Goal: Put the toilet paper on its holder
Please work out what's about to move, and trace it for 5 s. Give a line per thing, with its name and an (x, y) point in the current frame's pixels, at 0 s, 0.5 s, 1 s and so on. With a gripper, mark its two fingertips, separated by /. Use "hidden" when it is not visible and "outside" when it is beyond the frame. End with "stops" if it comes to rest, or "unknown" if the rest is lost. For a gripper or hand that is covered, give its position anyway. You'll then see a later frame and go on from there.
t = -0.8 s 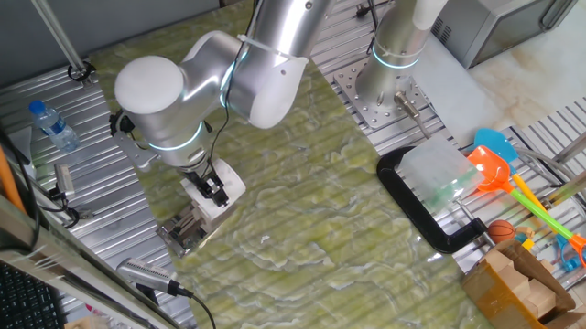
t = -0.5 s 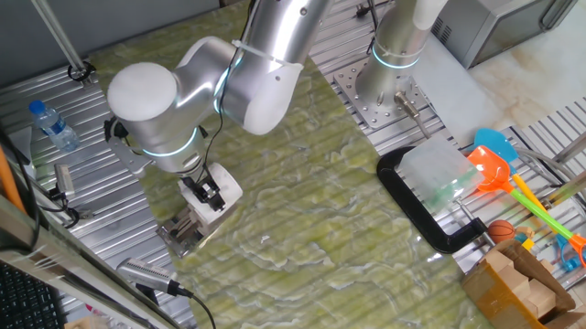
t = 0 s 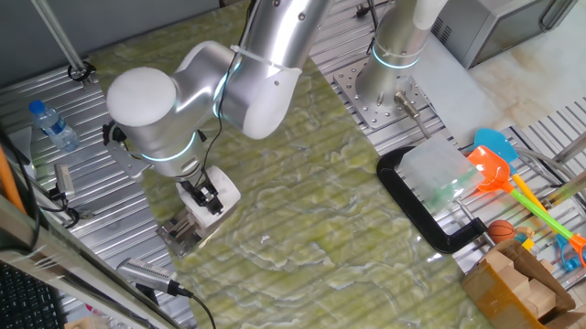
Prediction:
white toilet paper roll: (208, 197) (203, 202) (199, 206) (194, 210) (189, 213) (184, 215) (180, 218) stops
gripper: (215, 209)/(196, 188) (212, 214)/(193, 193) (207, 218)/(188, 197) (198, 222)/(179, 200) (194, 225)/(175, 203) (191, 226)/(172, 204) (186, 229)/(168, 207) (188, 228)/(169, 207) (188, 229)/(168, 206) (189, 230)/(164, 202) (188, 226)/(162, 197)

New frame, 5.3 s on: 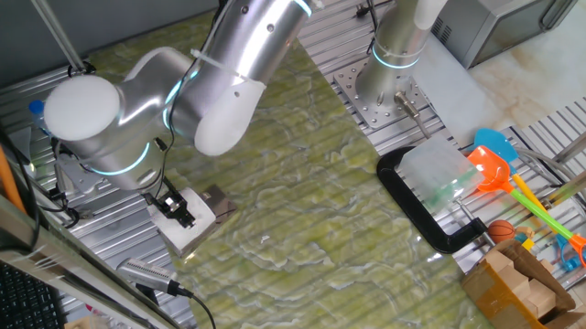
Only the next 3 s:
gripper: (189, 222)/(162, 194) (197, 204)/(169, 177) (205, 188)/(183, 166) (230, 165)/(212, 147) (234, 156)/(230, 150) (232, 154)/(232, 154) (234, 153)/(234, 153)

